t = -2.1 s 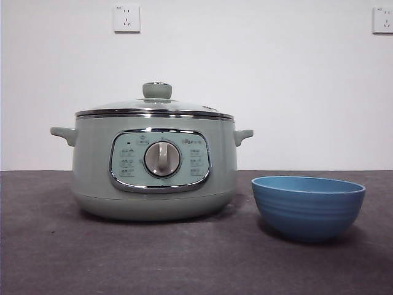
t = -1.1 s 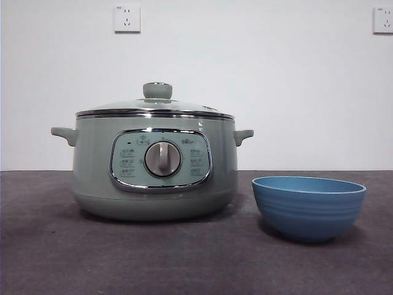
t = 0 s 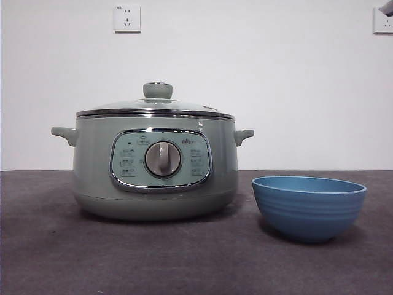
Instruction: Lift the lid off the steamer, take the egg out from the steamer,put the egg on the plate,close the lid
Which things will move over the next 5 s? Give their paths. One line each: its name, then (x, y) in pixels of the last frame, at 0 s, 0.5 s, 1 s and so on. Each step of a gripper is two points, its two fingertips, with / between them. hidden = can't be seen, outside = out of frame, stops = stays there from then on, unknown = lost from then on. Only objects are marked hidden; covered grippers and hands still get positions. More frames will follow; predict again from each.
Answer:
glass lid with green knob: (155, 104) (155, 104) (155, 104) (155, 104) (155, 104) (155, 104) (155, 104) (143, 55) hidden hidden hidden
left gripper: outside outside (82, 39)/(113, 10) (123, 73)/(162, 59) (143, 94)/(181, 87) (152, 98)/(183, 94) (153, 97)/(175, 96) (142, 38)/(164, 36) outside outside outside
right gripper: (379, 9)/(387, 15) (379, 9)/(387, 15) (379, 9)/(387, 15) (378, 9)/(387, 15) (378, 9)/(387, 15) (378, 9)/(387, 15) (379, 9)/(387, 15) (376, 7)/(384, 14) (281, 4)/(310, 28) (160, 39)/(211, 71) (130, 120)/(180, 127)

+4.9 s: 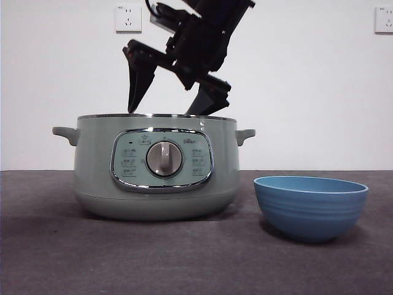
glass lid with green knob: hidden hidden hidden hidden hidden hidden hidden hidden hidden (105, 27) (141, 69)
brown egg: hidden hidden hidden hidden (213, 53) (304, 55) (306, 164) hidden hidden hidden hidden
right gripper: (130, 112)/(181, 121) (130, 148)/(176, 151) (137, 169)/(176, 171) (144, 128)/(175, 132) (193, 56)/(227, 60) (281, 61)/(322, 58) (281, 182)/(321, 175) (277, 218)/(311, 215) (282, 126)/(324, 136) (298, 12)/(351, 38) outside

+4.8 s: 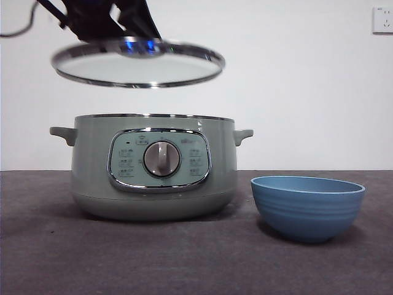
glass lid with green knob: (138, 60) (144, 82) (151, 100) (155, 104) stops
left gripper: (136, 42)/(161, 41) (143, 68)/(167, 67) (150, 92)/(173, 90) (154, 98)/(176, 96) (150, 98)/(177, 96) (137, 73)/(172, 67) (98, 14)/(135, 9) outside outside outside outside

